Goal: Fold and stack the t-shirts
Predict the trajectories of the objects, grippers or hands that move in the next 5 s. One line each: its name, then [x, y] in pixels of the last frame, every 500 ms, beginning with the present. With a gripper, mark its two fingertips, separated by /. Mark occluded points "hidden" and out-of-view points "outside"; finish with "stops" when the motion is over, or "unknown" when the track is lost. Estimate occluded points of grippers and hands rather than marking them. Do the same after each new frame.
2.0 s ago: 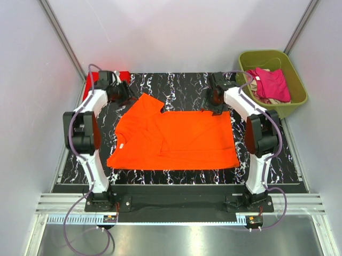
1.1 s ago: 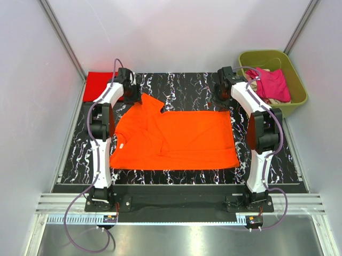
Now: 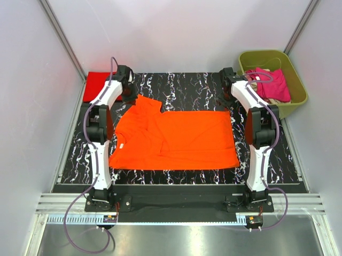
orange t-shirt: [170, 138] [170, 138] [170, 138] [170, 138] [170, 138] [171, 140] [172, 142] [173, 146] [174, 148] stops
robot's left gripper: [136, 104]/[136, 104] [137, 102]/[137, 102] [137, 102]/[137, 102] [137, 102]/[137, 102] [136, 101]/[136, 101] [132, 102]/[132, 102] [129, 109]/[129, 109] [124, 121]/[124, 121] [121, 129]/[121, 129] [121, 136]/[121, 136] [120, 141]/[120, 141]
robot's right gripper: [220, 105]/[225, 109] [219, 107]/[222, 110] [215, 110]/[219, 113] [215, 110]/[218, 112] [217, 112]/[217, 112] [218, 116]/[218, 116] [220, 120]/[220, 120] [220, 126]/[220, 126] [222, 134]/[222, 134] [223, 136]/[223, 136] [222, 139]/[222, 139]

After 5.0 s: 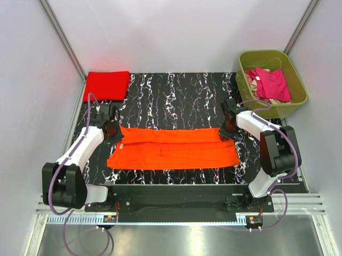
robot's left gripper: [120, 142]/[120, 142] [120, 144]/[120, 144] [119, 147]/[121, 147] [127, 136]/[128, 135] [131, 142]/[132, 141] [130, 144]/[131, 144] [129, 142]/[130, 142] [123, 133]/[130, 130] [118, 130]/[125, 126] [123, 128]/[124, 127] [120, 128]/[120, 128]
robot's right gripper: [222, 140]/[222, 140] [223, 142]/[223, 142] [221, 141]/[225, 143] [217, 130]/[218, 131] [218, 135]/[218, 135] [226, 144]/[227, 144] [227, 142]/[228, 142] [201, 130]/[204, 131] [165, 129]/[168, 130] [167, 133]/[168, 134] [175, 131]/[176, 132]

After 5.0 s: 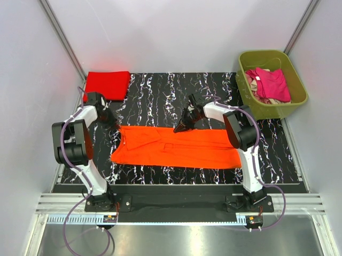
robot's left gripper: [120, 128]/[120, 128] [114, 121]/[120, 117] [130, 131]/[137, 128] [137, 134]/[143, 131] [137, 135]/[143, 132] [137, 135]/[143, 132] [138, 139]/[144, 136] [138, 139]/[144, 136] [141, 141]/[147, 138] [136, 140]/[143, 137] [138, 146]/[142, 143]
robot's right gripper: [175, 131]/[176, 132] [172, 126]/[177, 128] [155, 131]/[162, 134] [156, 136]/[163, 138] [155, 136]/[161, 138] [157, 142]/[162, 144] [156, 141]/[159, 142] [157, 146]/[160, 148] [160, 140]/[164, 143] [173, 135]/[177, 136] [196, 138]/[196, 138]

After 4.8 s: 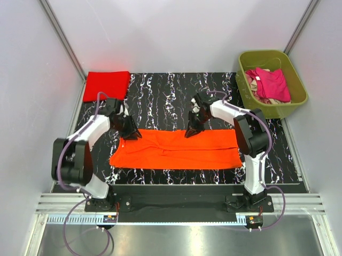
orange t-shirt: [176, 149] [182, 141] [188, 132] [186, 127] [171, 128] stops
robot's left gripper: [138, 139]/[142, 137] [145, 138]/[149, 135] [160, 107]/[163, 105] [169, 93]/[171, 91] [171, 88]/[172, 85] [162, 82]/[167, 77] [149, 150]/[158, 147] [142, 165]/[150, 161] [141, 174]/[149, 169] stops
robot's right gripper: [186, 136]/[187, 137] [204, 143]/[204, 143] [208, 140]/[208, 140] [197, 141]/[197, 141] [173, 146]/[173, 146] [173, 139]/[182, 143] [190, 163]/[201, 167] [177, 163]/[185, 164] [166, 173]/[172, 174] [166, 173]/[168, 174] [172, 177]/[173, 177]

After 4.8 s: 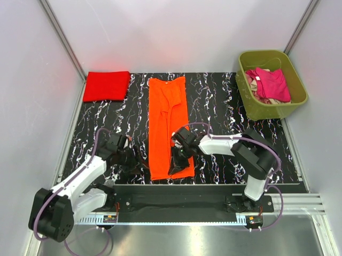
robot's left gripper: [141, 173]/[149, 168] [145, 160]/[152, 157] [154, 123]/[155, 123] [157, 122]/[157, 122] [147, 128]/[151, 126] [145, 161]/[151, 158] [148, 167]/[154, 164] [152, 119]/[157, 116] [162, 104]/[166, 101] [164, 100]/[170, 96] [146, 109]/[154, 106]
robot's right gripper: [170, 174]/[170, 174] [174, 178]/[174, 178] [173, 177]/[173, 177] [177, 178]/[178, 178] [174, 179]/[177, 180] [162, 156]/[170, 156] [164, 119]/[165, 119] [180, 109]/[180, 110] [180, 109]/[180, 110] [186, 102]/[187, 103] [188, 109]/[196, 112]

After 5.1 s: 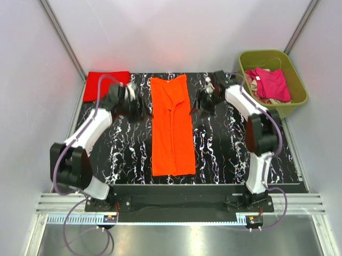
orange t-shirt: [172, 126] [172, 126] [172, 126] [172, 126] [172, 126] [172, 129] [172, 125] [172, 118] [172, 116] [172, 113] [172, 112]
robot's left gripper: [145, 122]/[154, 118] [146, 169]/[154, 164] [151, 172]/[158, 167] [153, 174]/[159, 170] [154, 175]/[156, 174] [154, 177]/[154, 177] [153, 179]/[153, 179] [155, 137]/[156, 137] [154, 119]/[155, 119] [154, 115]/[155, 115] [154, 115]/[155, 114]
robot's right gripper: [190, 115]/[198, 118] [188, 166]/[197, 170] [188, 167]/[194, 171] [190, 170]/[196, 173] [193, 171]/[195, 172] [195, 175]/[195, 175] [195, 178]/[195, 178] [191, 133]/[191, 133] [191, 116]/[191, 116] [190, 113]/[190, 113] [189, 110]/[191, 111]

